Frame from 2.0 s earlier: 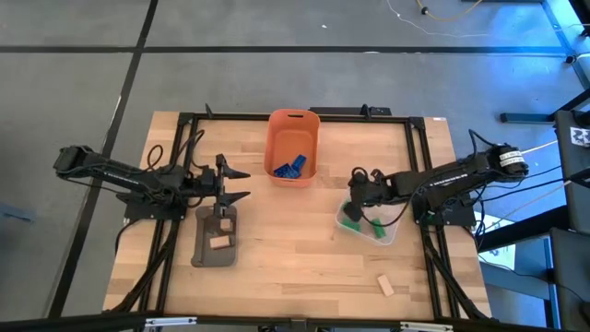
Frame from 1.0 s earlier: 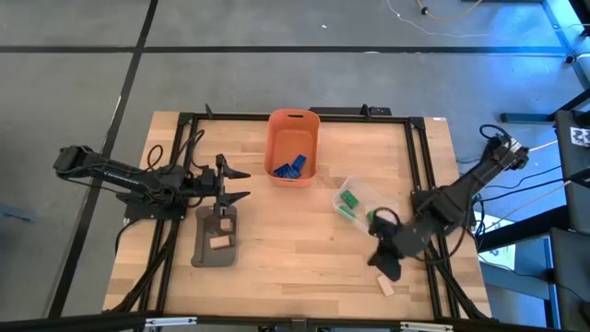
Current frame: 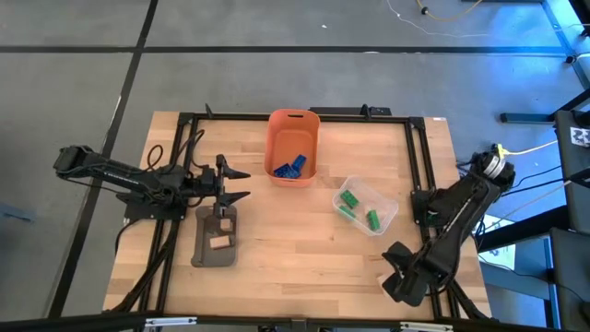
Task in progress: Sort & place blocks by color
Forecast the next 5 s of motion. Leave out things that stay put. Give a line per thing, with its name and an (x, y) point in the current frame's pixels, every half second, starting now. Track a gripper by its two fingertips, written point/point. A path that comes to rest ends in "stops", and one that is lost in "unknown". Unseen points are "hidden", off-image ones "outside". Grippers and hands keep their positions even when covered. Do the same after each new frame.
plain wooden block: (385, 285) (385, 285) hidden hidden hidden (327, 258) (311, 220) (292, 184) (281, 192) (281, 194) (277, 189)
robot's left gripper: (251, 177)/(251, 192) (251, 177)/(251, 192) (251, 177)/(251, 192) (251, 176)/(251, 192) (251, 175)/(251, 190) (251, 178)/(250, 193) (251, 184)/(249, 199) (262, 183)/(262, 198) (280, 186)/(280, 201) (287, 187)/(289, 201) (286, 189)/(287, 197)
robot's right gripper: (398, 284)/(411, 273) (392, 288)/(406, 278) (382, 292)/(397, 285) (381, 291)/(391, 284) (386, 293)/(390, 287) (337, 280)/(337, 272) (294, 216)/(294, 208) (289, 191)/(289, 183) (280, 198)/(281, 190) stops

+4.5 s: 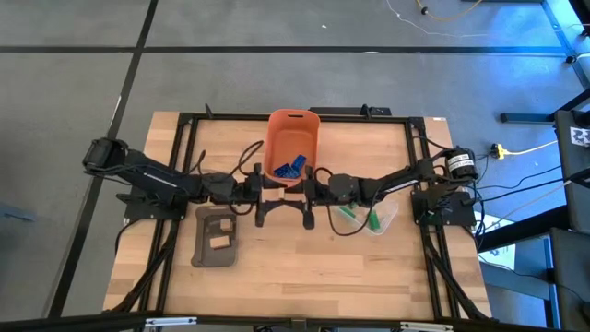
plain wooden block: (281, 194) (277, 189) (260, 185) (243, 185) (238, 200) (217, 228) hidden hidden hidden (204, 232) (204, 232)
robot's left gripper: (287, 187)/(289, 201) (286, 189)/(287, 197) (258, 178)/(260, 186) (249, 181)/(250, 188) (246, 200)/(245, 207) (217, 232)/(216, 240) (215, 231)/(216, 240) (212, 225)/(215, 235) (214, 224)/(216, 239) (242, 183)/(244, 200) (254, 176)/(254, 193)
robot's right gripper: (280, 201)/(281, 193) (280, 203)/(281, 193) (300, 197)/(306, 175) (316, 199)/(319, 176) stops

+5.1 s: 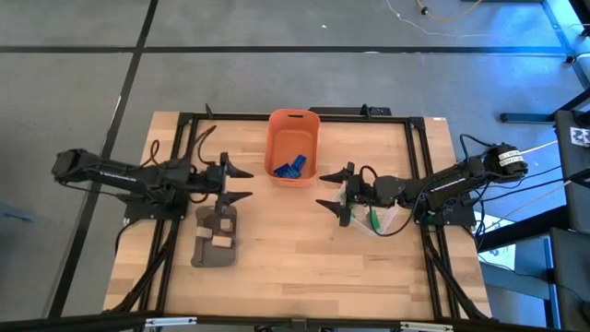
robot's left gripper: (254, 177)/(253, 193) (253, 175)/(253, 191) (252, 177)/(252, 192) (234, 170)/(236, 181) (233, 177)/(233, 177) (235, 188)/(235, 188) stops
robot's right gripper: (316, 200)/(319, 179) (316, 199)/(320, 177) (316, 200)/(319, 178) (316, 202)/(320, 180) (316, 202)/(320, 180) (316, 202)/(320, 180) (316, 196)/(321, 175) (334, 178)/(334, 177) (358, 176)/(358, 176) (369, 175)/(369, 175) (375, 175)/(375, 175)

